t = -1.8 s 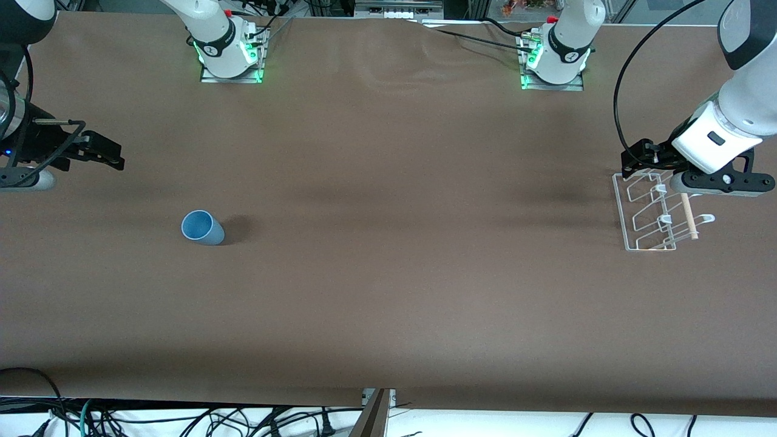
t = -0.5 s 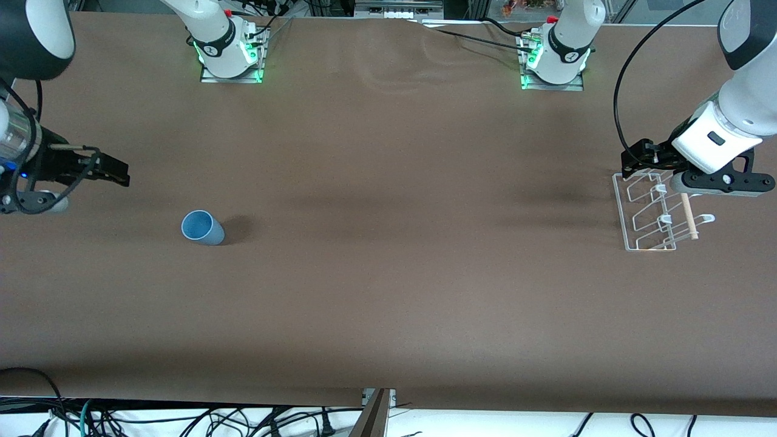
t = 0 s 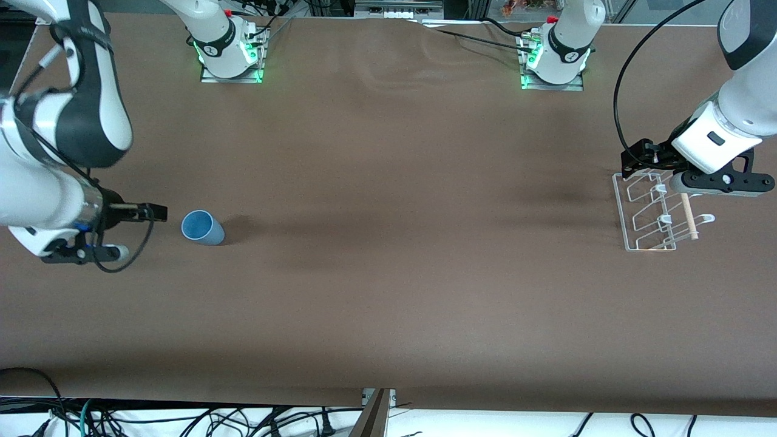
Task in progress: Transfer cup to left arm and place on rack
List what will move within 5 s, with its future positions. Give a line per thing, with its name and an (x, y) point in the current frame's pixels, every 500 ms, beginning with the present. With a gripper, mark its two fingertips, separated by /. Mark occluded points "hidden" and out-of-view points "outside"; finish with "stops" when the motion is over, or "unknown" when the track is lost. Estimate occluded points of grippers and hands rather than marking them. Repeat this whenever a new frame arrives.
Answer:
blue plastic cup: (203, 227) (203, 227) (203, 227) (203, 227) (203, 227) (203, 227) (203, 227) (227, 231) (265, 238) (341, 229) (422, 217)
robot's left gripper: (624, 173)/(671, 176) (624, 173)/(671, 176) (624, 173)/(671, 176) (624, 173)/(671, 176) (624, 173)/(670, 176) (623, 173)/(670, 176) (623, 173)/(670, 176) (622, 173)/(669, 176) (610, 166)/(656, 170) (598, 158)/(642, 170) (569, 149)/(600, 179)
robot's right gripper: (119, 216)/(161, 216) (147, 236)/(185, 236) (162, 237)/(197, 237) (164, 237)/(199, 236) (160, 236)/(195, 233) (158, 228)/(192, 225) (176, 228)/(197, 226) (194, 230)/(196, 230) (245, 239)/(247, 238) (334, 224)/(336, 224) (407, 215)/(409, 215)

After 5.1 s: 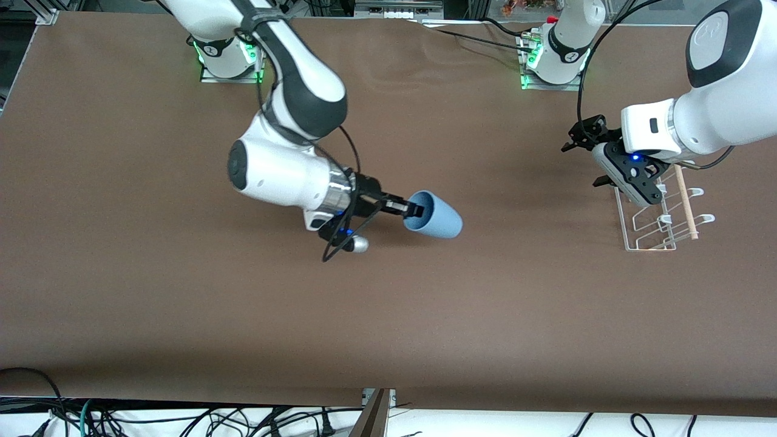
blue plastic cup: (433, 215) (446, 208) (460, 201) (467, 197) (466, 199) (466, 200) (486, 196) (542, 191) hidden (691, 158) (679, 163)
robot's left gripper: (565, 149)/(595, 180) (533, 161)/(551, 202) (504, 174)/(513, 217) (479, 181)/(486, 224) (469, 189)/(473, 223) (469, 190)/(473, 224) (482, 183)/(485, 217) (552, 181)/(556, 213) (624, 149)/(634, 180) (678, 147)/(696, 176) (673, 152)/(689, 178)
robot's right gripper: (417, 212)/(419, 212) (452, 193)/(454, 194) (455, 192)/(456, 192) (453, 194)/(455, 194) (452, 196)/(454, 196) (444, 197)/(457, 201) (386, 204)/(412, 217) (310, 215)/(345, 222) (220, 228)/(262, 234) (120, 213)/(168, 214) (61, 173)/(112, 178)

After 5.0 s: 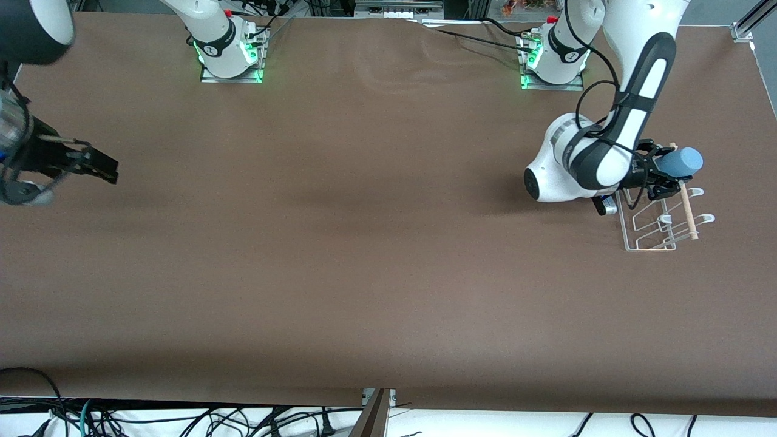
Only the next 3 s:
blue plastic cup: (679, 163) (677, 168) (676, 173) (676, 175) (653, 191) (641, 199) hidden
robot's left gripper: (673, 152)/(689, 178) (676, 158)/(690, 183) (671, 163)/(685, 187) (674, 167)/(687, 190) (670, 165)/(686, 193) (658, 164)/(687, 188) (616, 166)/(659, 177)
robot's right gripper: (61, 173)/(112, 178) (63, 159)/(114, 161) (63, 162)/(115, 162) stops

